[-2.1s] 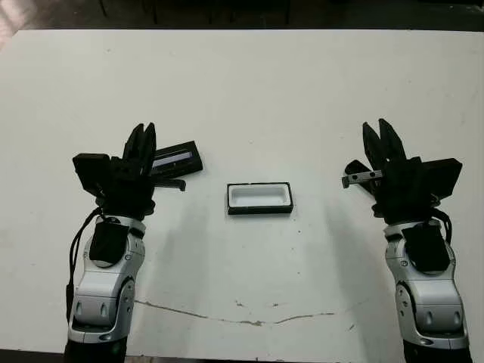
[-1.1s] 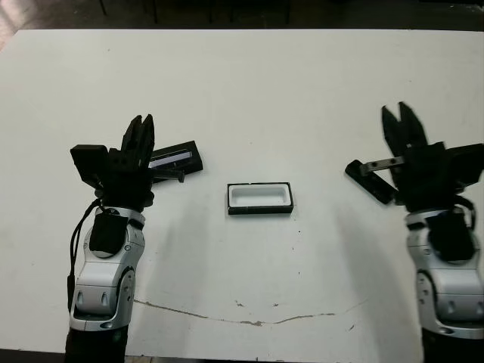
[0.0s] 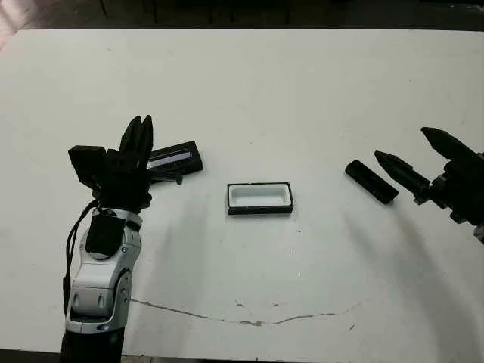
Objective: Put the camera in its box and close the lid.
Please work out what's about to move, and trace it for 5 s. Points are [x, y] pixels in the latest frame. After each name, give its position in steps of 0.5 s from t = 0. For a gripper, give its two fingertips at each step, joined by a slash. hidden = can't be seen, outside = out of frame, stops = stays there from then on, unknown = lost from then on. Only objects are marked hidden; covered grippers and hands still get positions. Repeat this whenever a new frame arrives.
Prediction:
small black camera: [371, 181] [371, 181] [371, 181] [371, 181] [371, 181] [369, 179] [365, 172] [351, 170] [320, 175] [289, 180] [283, 179]
right gripper: [375, 151]/[421, 128] [366, 173]/[421, 147] [360, 185]/[410, 160] [357, 195]/[403, 171] [366, 198]/[398, 182] [371, 193]/[388, 183] [369, 184]/[387, 173] [356, 179]/[373, 167] [327, 182]/[340, 167] [297, 185]/[306, 166] [290, 183]/[299, 164]

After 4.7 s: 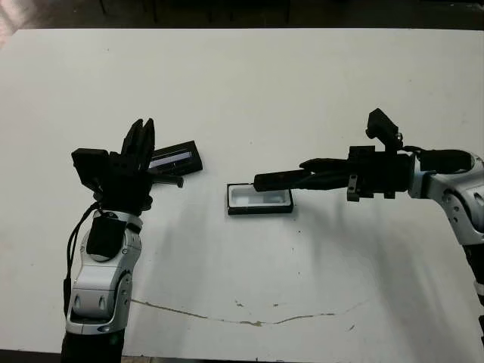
small black camera: [283, 180] [283, 178] [277, 179] [274, 186] [270, 192] [263, 193] [258, 195] stops
right gripper: [290, 185]/[299, 165] [290, 182]/[299, 163] [288, 182]/[293, 162] [283, 189]/[290, 169] [278, 194]/[285, 176] [271, 196]/[278, 178] [265, 197]/[272, 179] [265, 197]/[269, 173] [276, 173]/[294, 131] [287, 144]/[322, 105] [297, 138]/[331, 111]

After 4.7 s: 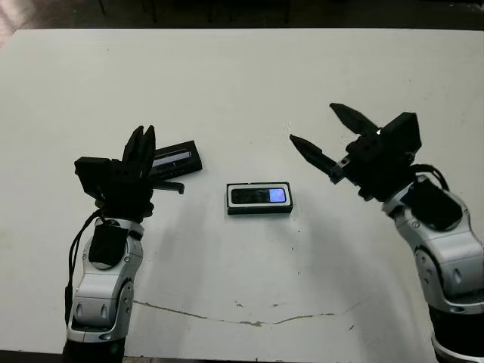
black box lid: [168, 163] [168, 163] [168, 163] [168, 163] [168, 163] [168, 163] [168, 163] [168, 164] [170, 166] [178, 162] [216, 149]
left gripper: [142, 126]/[152, 125] [142, 119]/[154, 127] [143, 112]/[156, 129] [144, 110]/[160, 137] [152, 126]/[167, 173] [152, 134]/[163, 187] [153, 140]/[162, 193] [153, 152]/[164, 193] [152, 159]/[164, 191] [159, 157]/[172, 188] [194, 148]/[210, 180]
right gripper: [290, 135]/[330, 104] [302, 139]/[332, 116] [315, 143]/[335, 128] [325, 147]/[337, 138] [326, 150]/[337, 141] [324, 154]/[334, 145] stops

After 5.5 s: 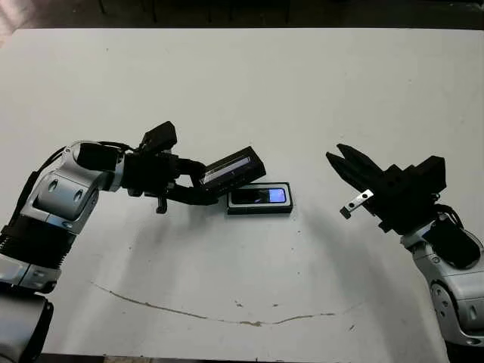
black box lid: [228, 173] [235, 178] [249, 188] [251, 190] [260, 193] [262, 196] stops
left gripper: [207, 169]/[219, 200] [214, 172]/[225, 203] [228, 180]/[235, 213] [230, 179]/[236, 214] [241, 180]/[244, 217] [247, 180]/[245, 220] [251, 180]/[245, 223] [248, 176]/[236, 226] [213, 160]/[204, 209] [171, 138]/[187, 149] [225, 135]/[235, 140]

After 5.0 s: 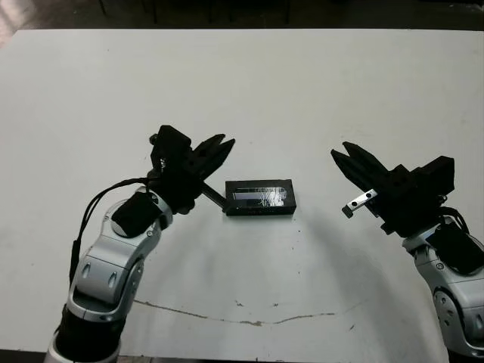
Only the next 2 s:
left gripper: [225, 135]/[235, 140] [253, 186]/[260, 190] [243, 184]/[250, 188] [233, 183]/[240, 187] [154, 108]/[165, 111]
right gripper: [331, 150]/[343, 142] [332, 149]/[344, 141] [333, 148]/[345, 140] [333, 147]/[345, 139] [337, 139]/[350, 132]

